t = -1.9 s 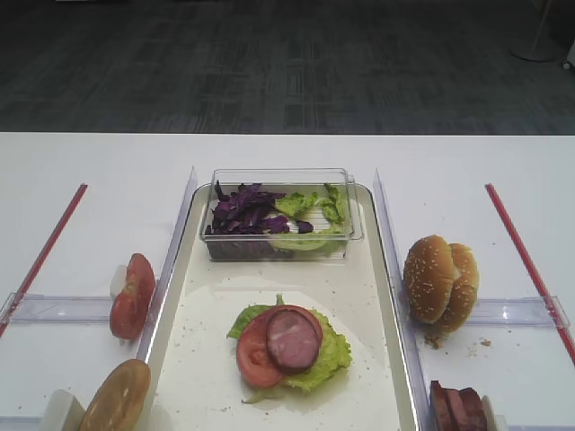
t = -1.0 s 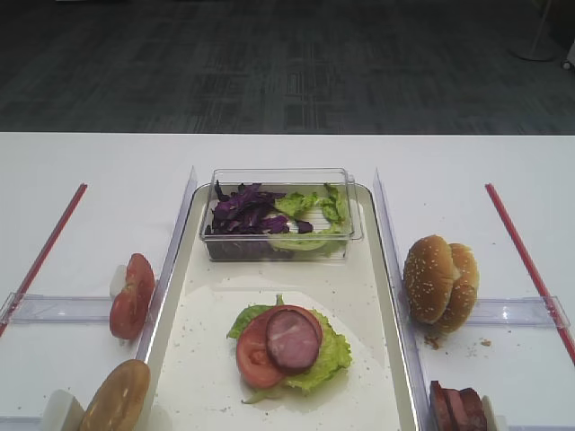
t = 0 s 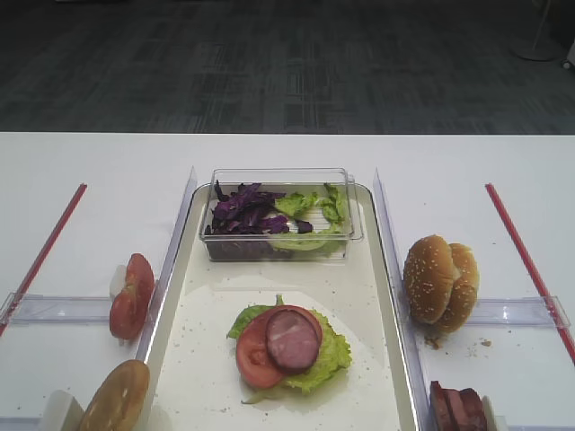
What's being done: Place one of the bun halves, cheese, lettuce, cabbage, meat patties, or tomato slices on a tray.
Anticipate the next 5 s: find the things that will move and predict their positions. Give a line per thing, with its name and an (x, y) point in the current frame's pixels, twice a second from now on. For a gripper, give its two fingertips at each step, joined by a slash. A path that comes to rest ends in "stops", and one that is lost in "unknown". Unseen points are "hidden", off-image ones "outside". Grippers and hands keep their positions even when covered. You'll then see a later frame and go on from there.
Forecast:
robot's left gripper: outside (9, 89)/(51, 93) (61, 142)/(96, 145) (90, 180)/(122, 181) (95, 164)/(127, 165) (147, 171)/(177, 175) (199, 184)/(228, 192) (228, 193)/(256, 204) (232, 195)/(261, 205) (235, 207)/(263, 218) (243, 211)/(267, 221)

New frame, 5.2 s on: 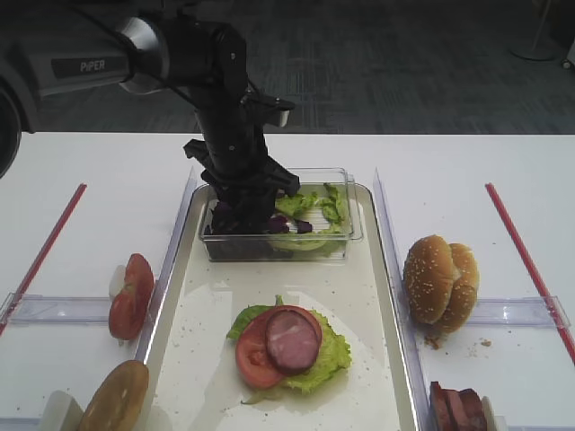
purple cabbage piece: (243, 205) (243, 206) (243, 207) (243, 207) (243, 207) (245, 194) (248, 181) (252, 168) (254, 163) (267, 137) (312, 148)
robot's left gripper: (245, 211)/(268, 220) (246, 214)/(267, 223) (249, 215)/(265, 221) (251, 216)/(262, 220) (255, 217)/(258, 219) (255, 214)/(257, 215) (262, 184)/(264, 185) (265, 172)/(268, 173) (266, 170)/(268, 171) (281, 142)/(283, 142) (326, 153)/(328, 154)

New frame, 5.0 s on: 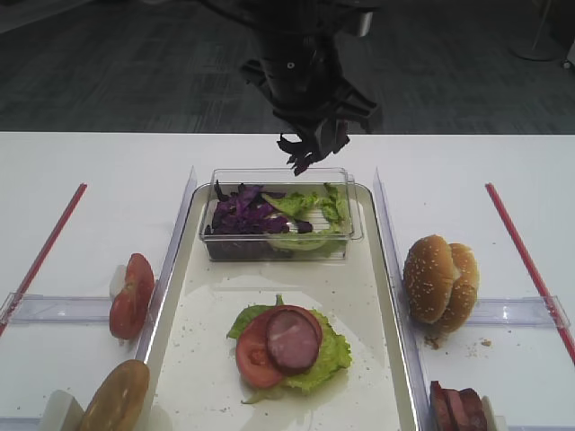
purple cabbage piece: (312, 148) (291, 177) (276, 214) (269, 270) (266, 310) (271, 318) (276, 324) (277, 318) stops
robot's left gripper: (326, 153)/(328, 154) (304, 184)/(307, 186) (282, 212)/(285, 214) (295, 312)/(298, 315) (280, 319)/(283, 322) (276, 324)/(279, 327) (287, 340)/(290, 343) (284, 324)/(286, 327) (287, 322)/(290, 325) (288, 329)/(290, 331) (288, 329)/(290, 332)

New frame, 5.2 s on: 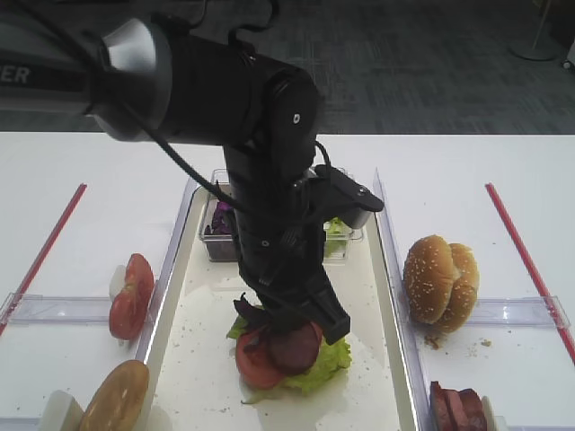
purple cabbage piece: (278, 317) (277, 334) (278, 335) (280, 334) (281, 333) stops
robot's left gripper: (286, 328)/(291, 333) (284, 341)/(292, 351) (282, 340)/(295, 357) (270, 330)/(286, 352) (266, 327)/(287, 358) (266, 327)/(293, 366) (277, 303)/(307, 342) (294, 275)/(325, 312) (294, 275)/(325, 312) (282, 264)/(311, 300) (211, 211)/(241, 237)

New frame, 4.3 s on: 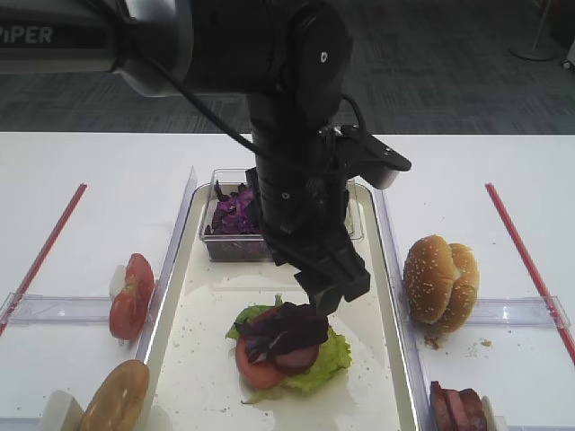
robot's left gripper: (293, 274)/(324, 311) (250, 239)/(278, 270) (162, 192)/(193, 212) (71, 174)/(108, 187) (29, 169)/(67, 181) (29, 170)/(68, 181) (36, 172)/(74, 182) (42, 167)/(80, 175) (23, 149)/(63, 153) (6, 181)/(47, 186) outside/(4, 203)

